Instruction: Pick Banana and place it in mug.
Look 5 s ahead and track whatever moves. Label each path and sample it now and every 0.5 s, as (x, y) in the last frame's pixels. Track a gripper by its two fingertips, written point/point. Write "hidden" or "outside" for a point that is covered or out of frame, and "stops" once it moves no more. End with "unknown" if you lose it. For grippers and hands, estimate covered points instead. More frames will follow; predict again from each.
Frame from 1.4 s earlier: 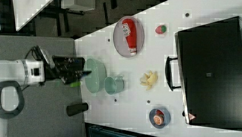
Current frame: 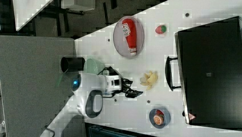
yellow peeled toy banana: (150, 80) (150, 80) (151, 80) (138, 79) (121, 79) (107, 81) (99, 90) (95, 94) (99, 92) (108, 89) (112, 88)
black robot gripper: (143, 92)/(133, 82) (148, 88)/(140, 81) (154, 84)/(148, 79) (141, 82)/(136, 79) (123, 81)/(119, 78) (109, 83)/(105, 81) (100, 91)/(97, 89) (97, 95)/(94, 93) (100, 93)/(96, 91) (109, 92)/(102, 87) (109, 91)/(102, 84)

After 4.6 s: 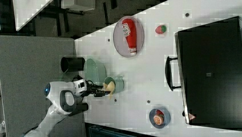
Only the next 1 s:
black robot gripper: (110, 92)/(103, 87) (108, 91)/(101, 84) (89, 85)/(80, 73)

